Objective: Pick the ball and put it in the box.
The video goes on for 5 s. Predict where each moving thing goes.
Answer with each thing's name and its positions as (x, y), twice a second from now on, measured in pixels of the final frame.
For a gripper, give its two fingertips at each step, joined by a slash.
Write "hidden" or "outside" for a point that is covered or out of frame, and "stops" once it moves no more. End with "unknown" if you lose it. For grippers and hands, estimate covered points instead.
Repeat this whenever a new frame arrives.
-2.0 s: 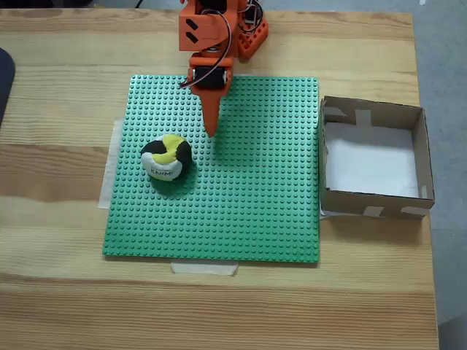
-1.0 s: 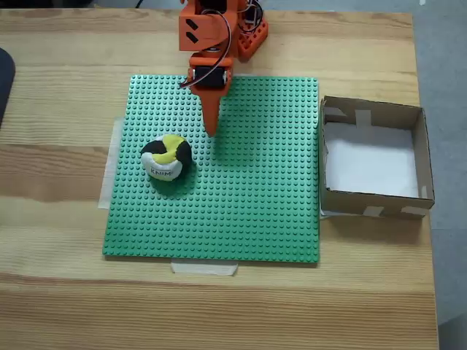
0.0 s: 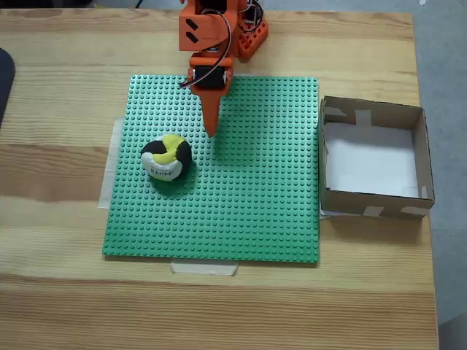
orange robot gripper: (211, 136)/(212, 133) (211, 136)/(212, 133) (211, 136)/(212, 133) (211, 136)/(212, 133) (211, 136)/(211, 133) (210, 136)/(211, 133) (212, 136)/(213, 133) (213, 132)/(214, 130) (207, 125)/(208, 123) (195, 120)/(196, 118) (176, 122)/(178, 120)

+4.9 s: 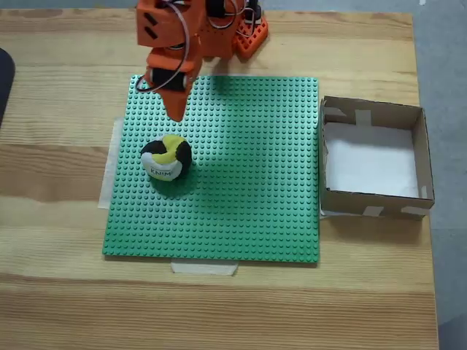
black, yellow and white ball: (166, 157) (166, 157) (166, 157) (166, 157) (166, 158) (166, 159) (166, 159) (166, 159) (163, 158) (163, 162) (164, 167)
orange robot gripper: (177, 121)/(179, 119) (171, 130)/(174, 125) (162, 155)/(171, 131) (155, 169)/(168, 136) (157, 174)/(168, 140) (157, 177)/(168, 142) (159, 174)/(168, 143) (160, 170)/(168, 143) (158, 163)/(165, 143) (158, 164)/(164, 147) (160, 170)/(165, 153)

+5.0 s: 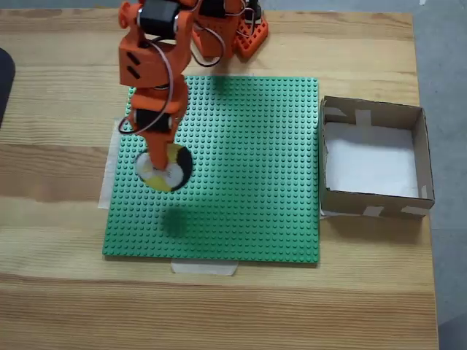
black, yellow and white ball: (164, 167) (222, 164) (287, 150) (343, 131) (370, 132) (376, 139) (380, 135) (378, 155) (377, 159) stops
orange robot gripper: (160, 170)/(165, 153) (220, 168)/(221, 152) (288, 154)/(282, 140) (345, 135)/(334, 124) (373, 135)/(360, 125) (378, 140)/(366, 131) (383, 136)/(370, 127) (392, 145)/(368, 126) (376, 140)/(353, 123) (305, 129)/(295, 118) (236, 130)/(234, 120)

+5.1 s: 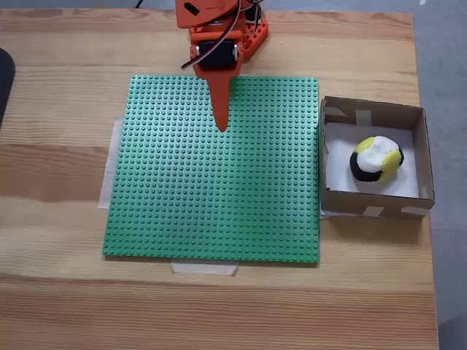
orange robot gripper: (223, 131)/(223, 121) (217, 131)/(217, 122) (214, 135)/(214, 125) (213, 138)/(213, 128) stops

